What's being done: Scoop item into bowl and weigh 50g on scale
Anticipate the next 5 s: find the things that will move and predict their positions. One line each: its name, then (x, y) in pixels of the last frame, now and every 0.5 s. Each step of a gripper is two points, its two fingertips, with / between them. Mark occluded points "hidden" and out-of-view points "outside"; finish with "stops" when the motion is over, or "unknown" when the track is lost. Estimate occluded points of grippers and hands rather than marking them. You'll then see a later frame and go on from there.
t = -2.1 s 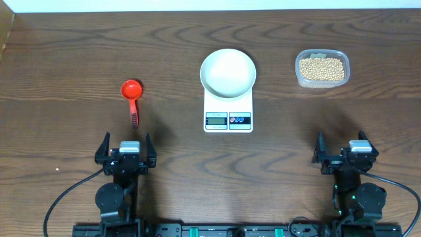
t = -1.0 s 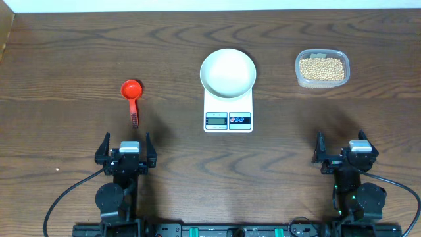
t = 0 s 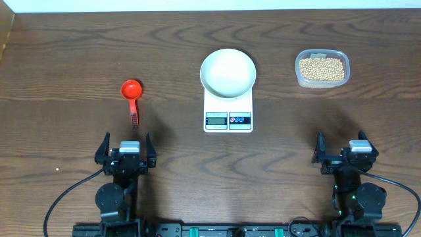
red measuring scoop: (132, 99) (132, 99) (132, 99) (132, 99) (132, 99) (132, 99) (132, 99) (132, 93) (127, 61) (151, 74) (182, 75)
robot's left gripper: (110, 133)/(146, 134) (110, 133)/(146, 134) (110, 131)/(146, 132) (104, 99)/(140, 100) (96, 69)/(127, 66) (108, 87)/(130, 83) (113, 93)/(129, 90) (121, 87)/(122, 87) (113, 58)/(113, 57) (144, 83)/(144, 82) (169, 81)/(170, 80)
robot's right gripper: (319, 133)/(358, 132) (319, 133)/(358, 132) (319, 133)/(358, 132) (319, 133)/(358, 132) (319, 133)/(358, 132) (319, 133)/(358, 132) (319, 133)/(358, 132) (319, 133)/(358, 132) (319, 133)/(358, 132) (320, 133)/(358, 132) (312, 131)/(349, 126)

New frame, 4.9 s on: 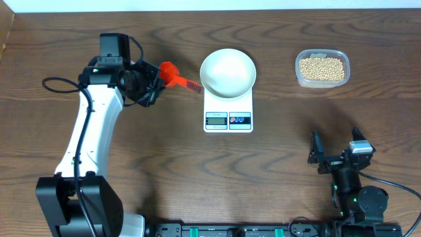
red measuring scoop: (176, 77) (207, 68) (212, 65) (210, 62) (213, 67) (215, 72) (214, 76) stops
robot's left gripper: (165, 83)/(165, 82) (196, 71)/(197, 70) (203, 68)/(204, 67) (197, 66)/(197, 65) (199, 71)/(199, 70) (203, 75)/(203, 74) (202, 79)/(202, 78) stops
robot's right gripper: (314, 131)/(351, 128) (304, 123)/(336, 114) (288, 82)/(308, 71) (241, 80)/(253, 67) (230, 76)/(238, 74) (227, 79)/(231, 79) (226, 82)/(229, 82) (226, 87)/(228, 87) stops

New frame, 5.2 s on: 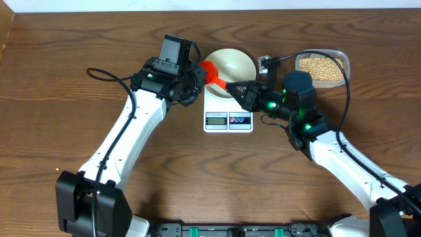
red measuring scoop: (214, 78) (213, 78) (213, 79) (227, 72) (252, 65) (285, 64) (322, 82) (330, 88) stops
robot's left gripper: (201, 81)/(202, 80) (201, 82)/(202, 81) (200, 84)/(203, 80) (197, 89)/(207, 75) (194, 85)/(208, 77) (194, 82)/(209, 80) (220, 92)/(222, 92) (236, 120)/(238, 121) stops
robot's right gripper: (227, 86)/(228, 86) (226, 86)/(227, 86) (226, 86)/(226, 86) (237, 80)/(237, 80) (269, 68)/(269, 68) (295, 71)/(295, 71) (337, 96)/(337, 96) (340, 97)/(340, 97) stops

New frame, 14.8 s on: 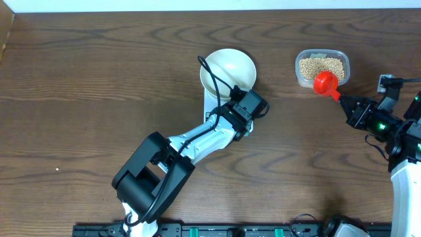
red measuring scoop: (332, 89) (332, 89) (332, 89) (332, 89) (332, 89) (341, 77) (354, 61) (366, 46) (353, 78) (352, 82) (351, 83)
robot's left gripper: (231, 120)/(232, 120) (230, 122)/(231, 122) (232, 119)/(233, 120) (232, 119)/(233, 119) (227, 117)/(228, 117) (150, 79)/(151, 79) (101, 57)/(102, 56) (100, 59)/(101, 58) (154, 69)/(155, 69) (213, 99)/(214, 99) (229, 115)/(230, 116)
robot's right gripper: (341, 98)/(341, 98) (341, 98)/(341, 98) (341, 98)/(341, 98) (341, 98)/(341, 98) (341, 98)/(341, 98) (348, 84)/(348, 84) (371, 65)/(371, 65) (373, 53)/(373, 53) (359, 82)/(359, 82) (359, 86)/(359, 86) (358, 88)/(358, 88)

